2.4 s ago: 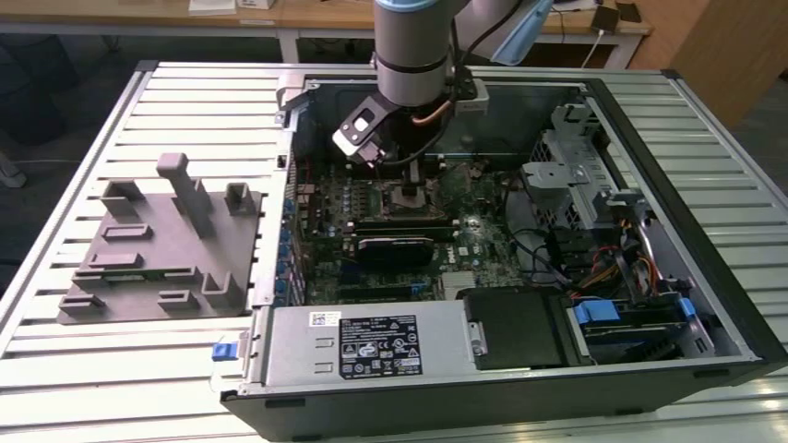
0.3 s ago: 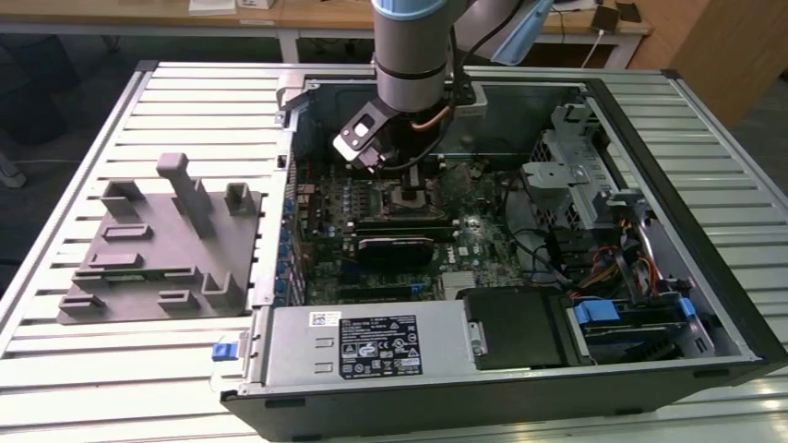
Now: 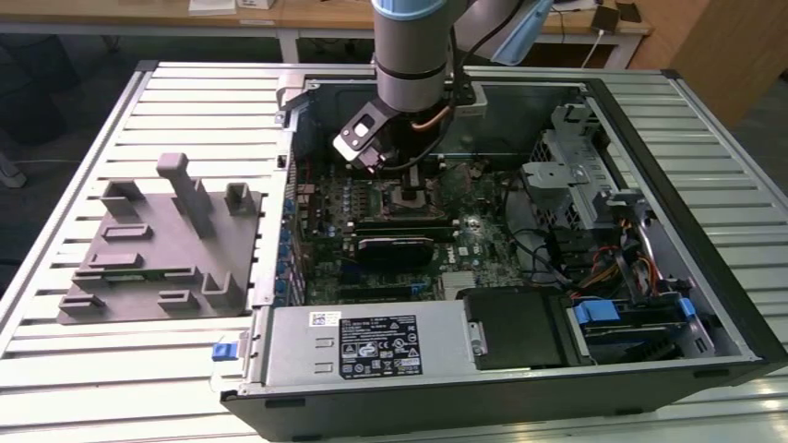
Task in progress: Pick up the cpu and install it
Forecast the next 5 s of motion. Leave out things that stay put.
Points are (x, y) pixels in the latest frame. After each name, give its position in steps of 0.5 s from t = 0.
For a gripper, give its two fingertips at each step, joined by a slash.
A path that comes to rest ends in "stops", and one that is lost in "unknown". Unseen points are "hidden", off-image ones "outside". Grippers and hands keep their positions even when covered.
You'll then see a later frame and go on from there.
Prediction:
gripper: (408, 201)/(408, 201) (408, 201)/(408, 200) (408, 197)/(408, 197) (409, 191)/(409, 190) (411, 182)/(411, 182) (412, 176)/(412, 175) (412, 171)/(412, 171) (412, 171)/(412, 171) (412, 171)/(412, 171) (413, 171)/(413, 170) (420, 171)/(420, 170)

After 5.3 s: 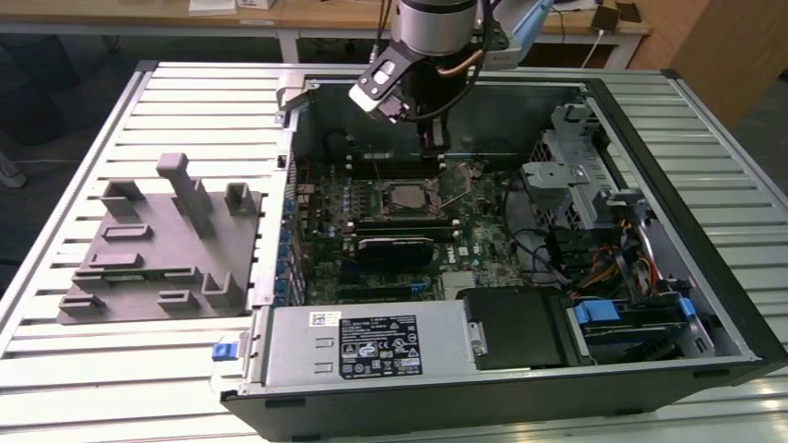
gripper: (425, 171)/(425, 170) (435, 170)/(435, 170) (445, 170)/(445, 170) (454, 170)/(454, 170) (465, 170)/(464, 170) (472, 170)/(472, 170) (476, 173)/(476, 172) (479, 175)/(479, 175) (481, 178)/(481, 178) (479, 182)/(479, 181) (477, 184)/(477, 184)

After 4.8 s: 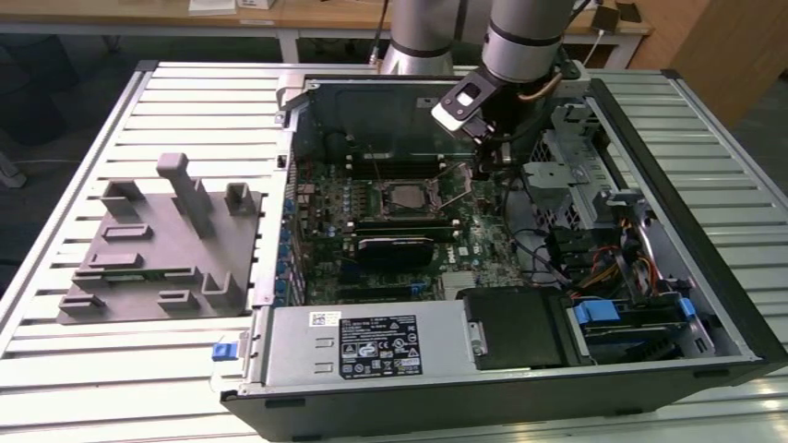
metal CPU socket retention plate: (452, 185) (452, 185) (452, 185) (452, 185) (449, 184) (445, 184) (442, 183) (441, 183) stops
gripper: (477, 183)/(477, 183) (477, 185)/(477, 184) (477, 185)/(477, 185) (475, 185)/(474, 185) (470, 185)/(470, 185) (464, 185)/(464, 185) (462, 185)/(462, 185) (463, 183)/(462, 183) (463, 181)/(463, 181) (459, 181)/(459, 181) (455, 180)/(455, 180)

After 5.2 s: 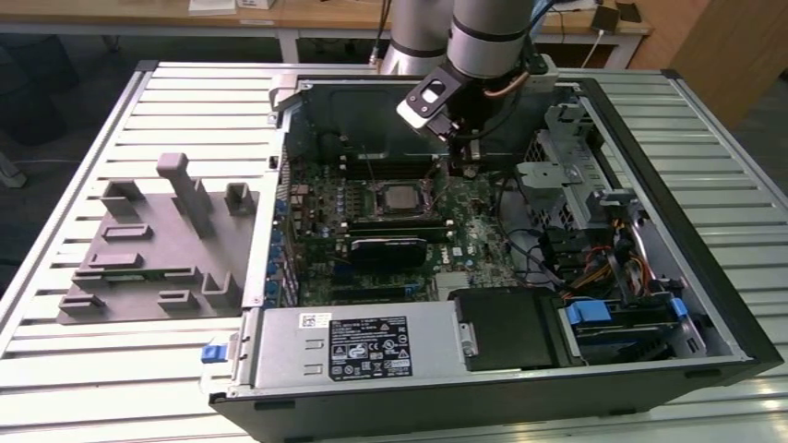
metal CPU socket retention plate: (436, 180) (433, 179) (431, 179) (429, 178) (428, 178) (427, 178) (423, 181) (416, 187) (408, 192) (403, 197) (403, 197)
gripper: (452, 179)/(452, 179) (445, 177)/(445, 177) (441, 177)/(441, 176) (441, 176)/(441, 176) (440, 176)/(440, 176) (439, 176)/(439, 176) (436, 176)/(436, 176) stops

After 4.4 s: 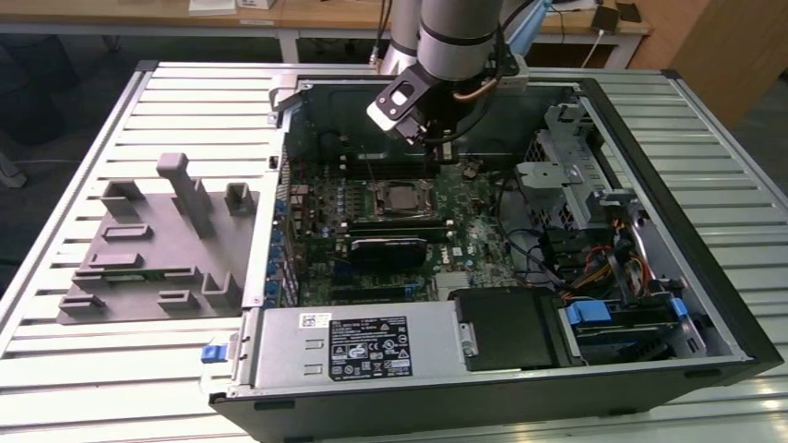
gripper: (430, 176)/(429, 176) (429, 177)/(429, 176) (428, 178)/(428, 177) (426, 179)/(426, 179) (422, 181)/(422, 181) (420, 183)/(420, 183) (417, 185)/(417, 184) (414, 185)/(414, 185) stops

